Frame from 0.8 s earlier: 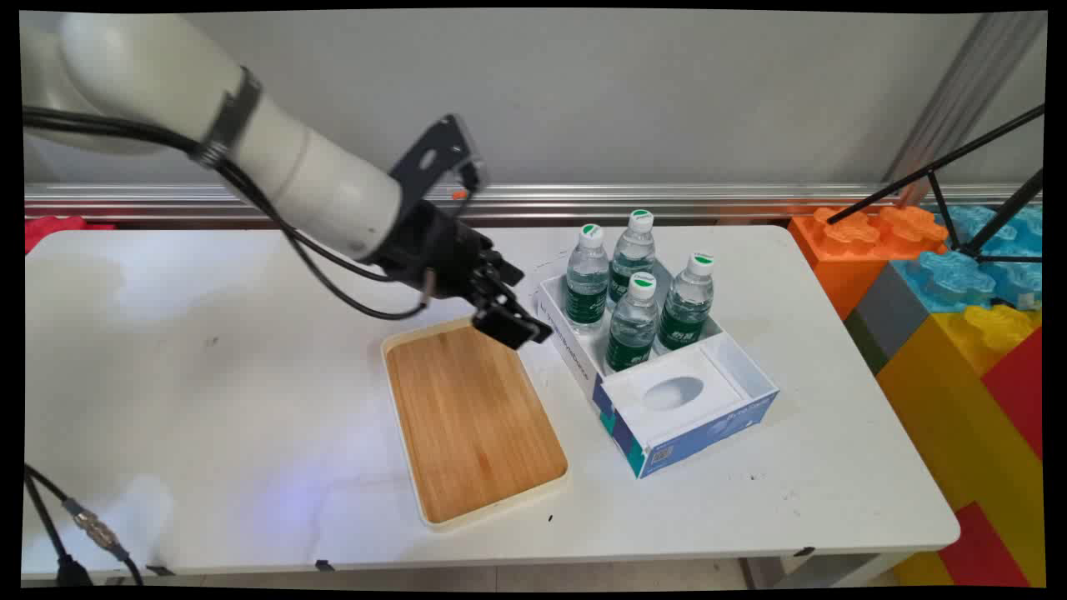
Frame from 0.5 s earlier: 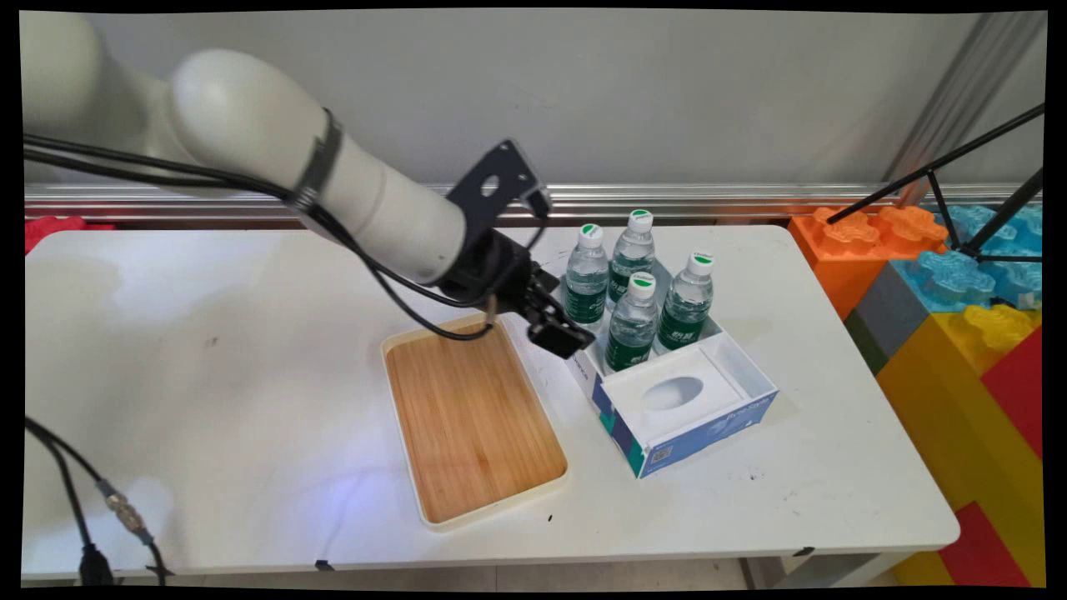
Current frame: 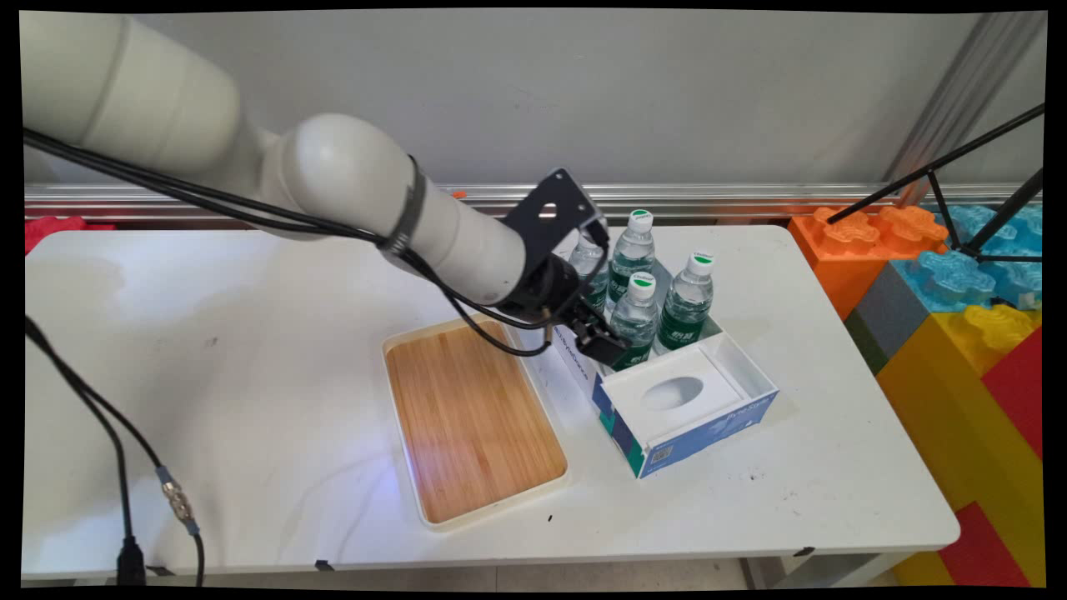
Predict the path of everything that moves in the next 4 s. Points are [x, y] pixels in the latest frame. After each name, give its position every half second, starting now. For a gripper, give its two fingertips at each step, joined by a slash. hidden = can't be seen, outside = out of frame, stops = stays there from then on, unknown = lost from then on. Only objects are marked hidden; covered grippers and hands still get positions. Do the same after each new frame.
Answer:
water bottle with green label: [632, 328] [632, 328] [635, 322] [639, 315] [626, 291] [576, 287] [542, 320] [535, 363] [529, 407]
black robot gripper: [622, 352]/[597, 295] [642, 356]/[622, 301] [648, 345]/[630, 297] [653, 332]/[637, 292] [643, 303]/[626, 266] [593, 297]/[575, 261] [558, 334]/[541, 298] [550, 385]/[537, 347] [542, 436]/[533, 395]

